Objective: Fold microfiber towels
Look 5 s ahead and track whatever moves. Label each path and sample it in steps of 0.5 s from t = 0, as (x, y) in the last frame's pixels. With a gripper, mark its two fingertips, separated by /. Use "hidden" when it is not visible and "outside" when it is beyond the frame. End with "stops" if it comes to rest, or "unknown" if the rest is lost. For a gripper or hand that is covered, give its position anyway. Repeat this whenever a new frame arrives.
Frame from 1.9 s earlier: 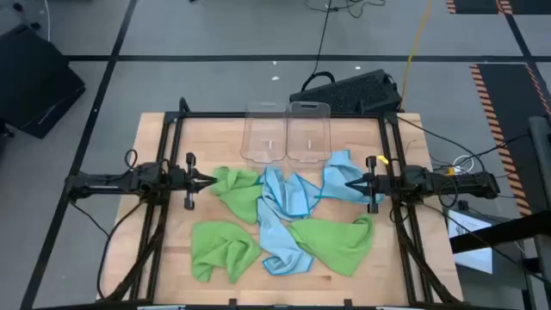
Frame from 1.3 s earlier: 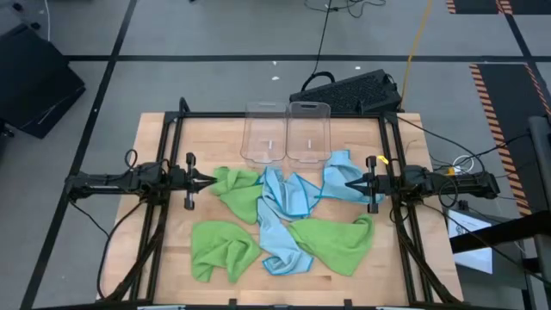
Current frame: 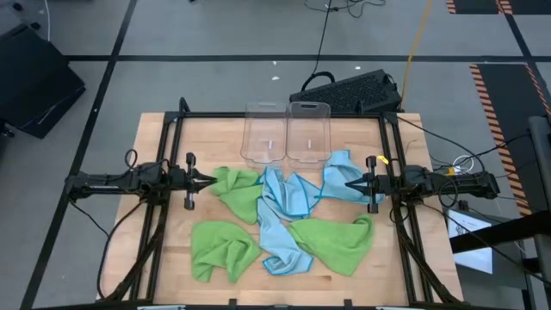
robot's right gripper: (343, 186)/(343, 186) (343, 186)/(343, 186) (343, 186)/(343, 186) (343, 186)/(343, 186) (345, 184)/(345, 184) (345, 181)/(345, 181) (340, 182)/(340, 182) (348, 189)/(349, 187) (349, 201)/(351, 194) (330, 198)/(334, 190) (330, 205)/(334, 197)

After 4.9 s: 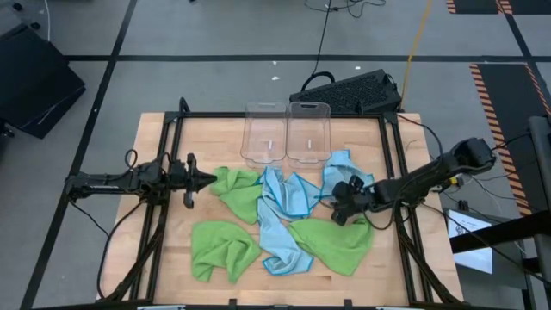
robot's left gripper: (218, 178)/(218, 180) (217, 180)/(217, 181) (233, 186)/(233, 188) (256, 199)/(256, 201) (264, 202)/(264, 204) (264, 202)/(264, 204) (276, 211)/(276, 213) (303, 213)/(302, 217) (303, 200)/(304, 213) (307, 205)/(307, 218) (311, 206)/(312, 219)
robot's right gripper: (330, 203)/(334, 195) (331, 209)/(335, 201) (331, 207)/(335, 198) (334, 205)/(338, 198) (333, 211)/(336, 203) (334, 207)/(335, 203) (329, 206)/(329, 206) (325, 208)/(325, 208) (325, 207)/(325, 207) (324, 210)/(324, 210) (321, 211)/(321, 211)

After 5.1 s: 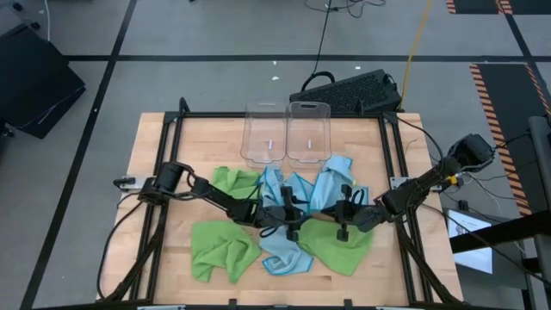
robot's left gripper: (310, 203)/(312, 216) (310, 200)/(311, 208) (309, 209)/(310, 212) (310, 204)/(313, 218) (309, 193)/(312, 204) (306, 200)/(308, 204) (307, 198)/(309, 206) (306, 196)/(311, 210) (307, 197)/(311, 208) (306, 199)/(307, 204) (308, 197)/(309, 202)

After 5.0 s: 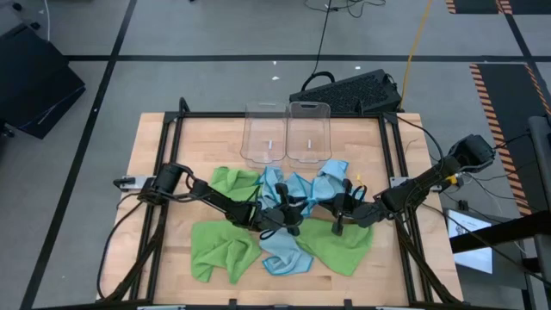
light blue microfiber towel: (331, 185) (330, 186) (321, 192) (314, 196) (313, 195) (313, 195) (313, 196) (311, 198) (304, 211) (288, 235) (284, 255)
robot's left gripper: (308, 197)/(309, 202) (309, 199)/(310, 200) (297, 189)/(297, 189) (288, 176)/(288, 177) (286, 173)/(286, 173) (286, 171)/(286, 171) (285, 171)/(285, 172) (284, 178)/(284, 178) (271, 205)/(271, 206) (245, 228)/(246, 229) (234, 250)/(234, 250)
robot's right gripper: (318, 203)/(318, 203) (318, 205)/(319, 204) (326, 219)/(328, 207) (335, 226)/(336, 217) (342, 217)/(343, 208) (346, 215)/(346, 205) (342, 212)/(342, 209) (344, 209)/(344, 209) (347, 201)/(347, 201) (344, 213)/(344, 213) (341, 237)/(341, 237)

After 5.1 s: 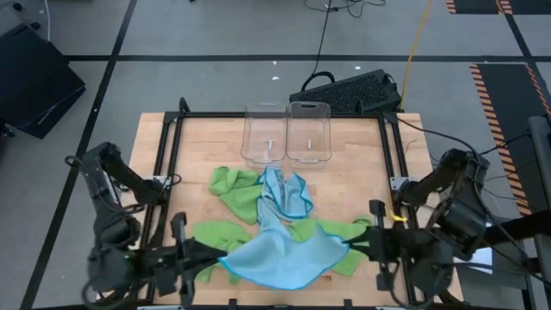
light blue microfiber towel: (283, 258) (275, 250) (273, 208) (269, 210) (269, 218) (270, 220) (270, 203) (268, 203) (268, 209) (268, 214) (268, 216)
robot's left gripper: (229, 256)/(229, 256) (227, 213)/(227, 213) (225, 168)/(225, 169) (222, 174)/(222, 174) (221, 197)/(222, 198) (225, 199)/(225, 199) (224, 154)/(225, 155) (221, 152)/(221, 152) (223, 172)/(223, 172) (221, 189)/(222, 190) (224, 203)/(224, 204)
robot's right gripper: (344, 243)/(344, 243) (348, 213)/(348, 213) (336, 173)/(336, 173) (322, 184)/(322, 184) (319, 207)/(319, 207) (322, 209)/(322, 209) (332, 165)/(332, 165) (326, 169)/(326, 169) (319, 189)/(319, 189) (321, 205)/(321, 205) (321, 219)/(321, 219)

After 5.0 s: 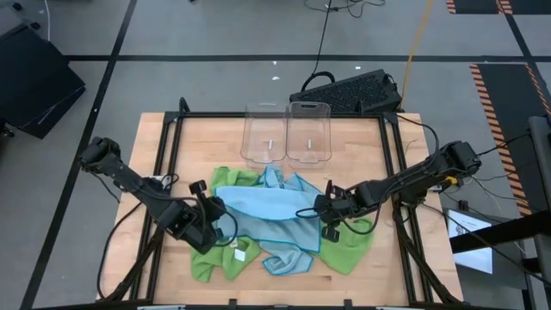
robot's left gripper: (224, 203)/(224, 204) (222, 205)/(222, 206) (220, 205)/(221, 206) (219, 209)/(219, 210) (222, 213)/(224, 220) (221, 212)/(223, 222) (224, 220)/(227, 231) (235, 219)/(237, 230) (253, 214)/(255, 225) (264, 207)/(266, 218) (295, 220)/(296, 232)
robot's right gripper: (321, 219)/(321, 219) (320, 229)/(320, 229) (317, 234)/(317, 234) (317, 239)/(317, 238) (319, 246)/(320, 242) (318, 247)/(320, 237) (321, 245)/(323, 237) (317, 248)/(317, 243) (316, 257)/(315, 253) (322, 226)/(321, 221) (324, 214)/(325, 205)

